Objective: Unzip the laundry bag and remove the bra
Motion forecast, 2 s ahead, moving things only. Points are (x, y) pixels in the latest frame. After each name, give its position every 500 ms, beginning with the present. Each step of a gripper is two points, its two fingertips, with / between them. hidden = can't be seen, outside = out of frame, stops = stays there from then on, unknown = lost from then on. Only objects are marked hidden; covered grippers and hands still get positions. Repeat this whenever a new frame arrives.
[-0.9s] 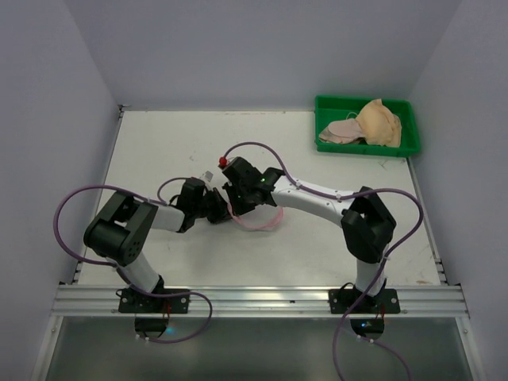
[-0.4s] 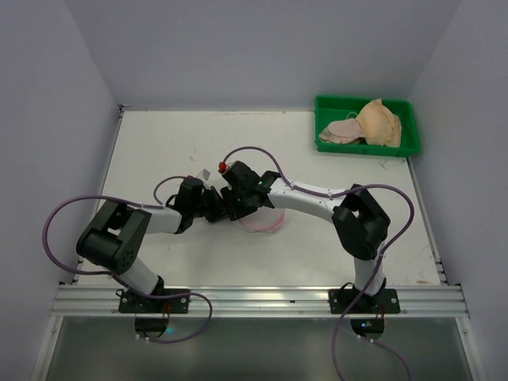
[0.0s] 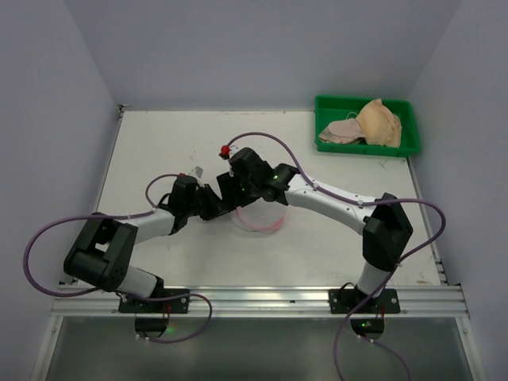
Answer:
robot's left gripper: (230, 210)/(231, 209) (192, 189)/(210, 178) (125, 148)/(154, 138) (91, 165)/(128, 155) (90, 174)/(126, 164)
robot's right gripper: (225, 206)/(238, 199) (260, 165)/(287, 160) (366, 157)/(399, 165) (398, 188)/(432, 195) (401, 194)/(435, 199)

